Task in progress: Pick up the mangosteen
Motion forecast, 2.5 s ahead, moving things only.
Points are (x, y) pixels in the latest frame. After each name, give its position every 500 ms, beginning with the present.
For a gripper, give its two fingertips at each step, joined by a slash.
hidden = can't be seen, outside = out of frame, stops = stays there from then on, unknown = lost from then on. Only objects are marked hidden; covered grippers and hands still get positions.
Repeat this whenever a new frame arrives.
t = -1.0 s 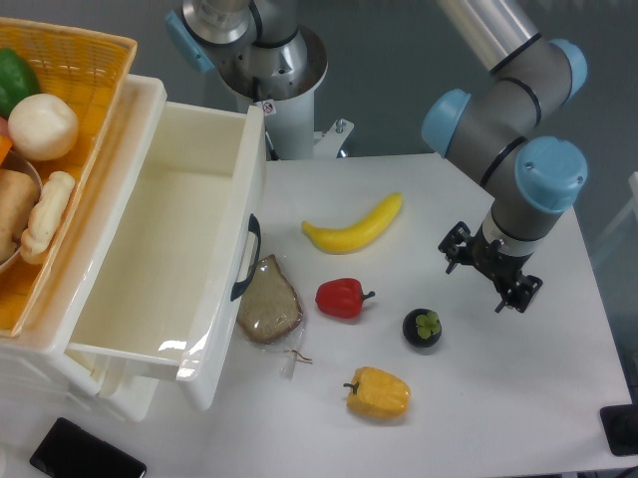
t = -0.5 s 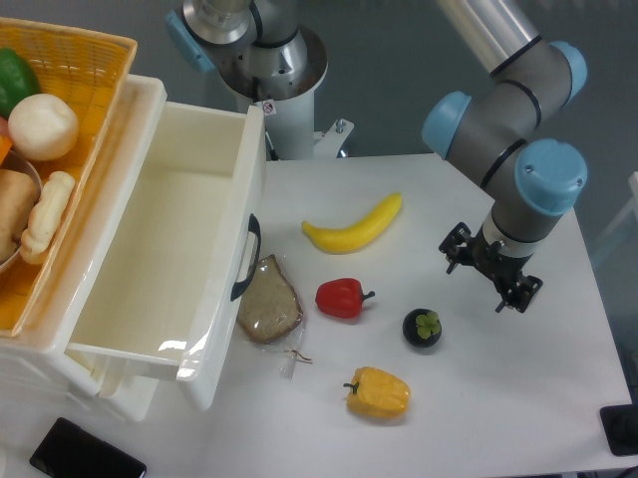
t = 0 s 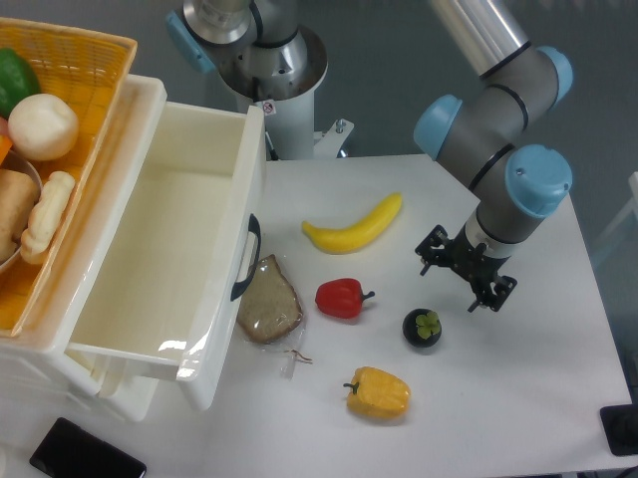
dark mangosteen with green cap: (422, 329) (422, 329) (422, 329) (422, 329) (422, 329) (443, 329)
gripper: (468, 305)/(425, 271) (458, 312)/(413, 283) (460, 332)/(414, 304) (454, 338)/(408, 310) (441, 337)/(407, 314) (443, 334)/(427, 324)

